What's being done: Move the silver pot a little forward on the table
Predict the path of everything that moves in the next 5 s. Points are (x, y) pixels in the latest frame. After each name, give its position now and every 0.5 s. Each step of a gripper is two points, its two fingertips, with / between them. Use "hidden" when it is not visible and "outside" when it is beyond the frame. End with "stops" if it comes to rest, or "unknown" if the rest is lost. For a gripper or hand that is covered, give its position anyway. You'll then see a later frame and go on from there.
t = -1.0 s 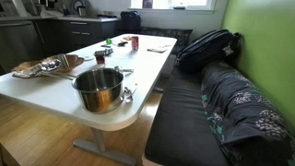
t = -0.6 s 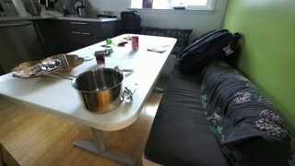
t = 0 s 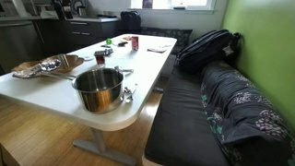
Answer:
silver pot: (97, 89) (97, 89) (97, 89) (97, 89) (97, 89) (97, 89) (97, 89) (95, 88) (98, 83) (106, 73) (124, 58)
gripper: (71, 20)/(64, 21) (63, 42)/(64, 43) (78, 55)/(73, 51) (89, 79)/(84, 70) (103, 68)/(97, 61) (100, 75)/(93, 69) (97, 83)/(92, 77) (94, 82)/(94, 81) (91, 80)/(90, 80) (102, 68)/(101, 67) (117, 58)/(116, 58)

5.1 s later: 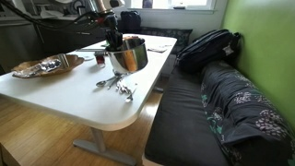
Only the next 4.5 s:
silver pot: (126, 55) (131, 52) (133, 48) (135, 43) (135, 47) (136, 53) (138, 54) (136, 57) (135, 58) (135, 59)
gripper: (120, 55)/(119, 55) (125, 52)/(125, 52) (128, 49)/(128, 49) (133, 40)/(133, 40) (134, 44)/(134, 44) (137, 51)/(137, 51) (139, 50)/(139, 50) (137, 53)/(137, 53) (136, 55)/(136, 55) (139, 47)/(139, 44)

